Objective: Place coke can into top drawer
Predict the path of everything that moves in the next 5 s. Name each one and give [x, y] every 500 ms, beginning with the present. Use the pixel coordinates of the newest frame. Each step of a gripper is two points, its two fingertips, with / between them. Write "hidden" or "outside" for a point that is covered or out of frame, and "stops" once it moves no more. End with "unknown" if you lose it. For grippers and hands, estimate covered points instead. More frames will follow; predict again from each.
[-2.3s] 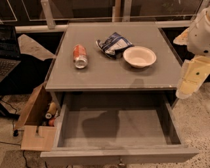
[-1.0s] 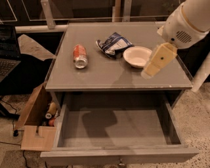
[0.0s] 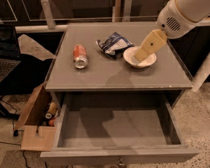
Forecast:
robot gripper with yellow fingers: [135, 61]/[161, 28] [119, 60]/[148, 33] [97, 53]/[134, 38] [82, 42]/[126, 36] [75, 31]/[120, 31] [73, 31]/[119, 33] [64, 29]/[110, 36] [51, 30]/[97, 37] [37, 32]/[85, 39] [40, 38]/[86, 39] [45, 40]/[91, 40]

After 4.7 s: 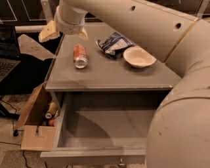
robot gripper with yellow fingers: [40, 40]/[87, 39] [48, 41]/[92, 40] [55, 43]/[98, 42] [60, 46]/[101, 47] [60, 50]/[100, 52] [56, 53]/[94, 54] [58, 55]/[90, 58] [65, 57]/[86, 57] [68, 57]/[86, 56] [70, 57]/[87, 55] [71, 56]/[89, 53]

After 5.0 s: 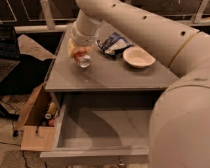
red coke can: [81, 56] [89, 59] [98, 64] [97, 66] [97, 73] [112, 86] [126, 98] [131, 99] [128, 101] [126, 104] [123, 109]
robot gripper with yellow fingers: [71, 56]/[89, 53] [79, 60]/[94, 54] [89, 66]/[101, 58] [89, 70]/[100, 61] [91, 79]/[100, 68] [103, 91]/[110, 80] [115, 103]/[120, 92] [119, 102]/[124, 92] [118, 103]/[122, 93] [116, 106]/[120, 96] [113, 112]/[117, 102]

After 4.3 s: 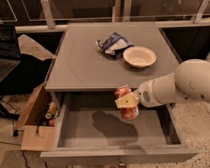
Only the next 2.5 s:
red coke can: [127, 102] [124, 108] [121, 113] [118, 118] [117, 123] [117, 123]
robot gripper with yellow fingers: [116, 104]/[121, 94] [114, 110]/[118, 100] [111, 115]/[116, 106] [108, 121]/[113, 112] [107, 126]/[113, 117] [107, 126]/[113, 117]

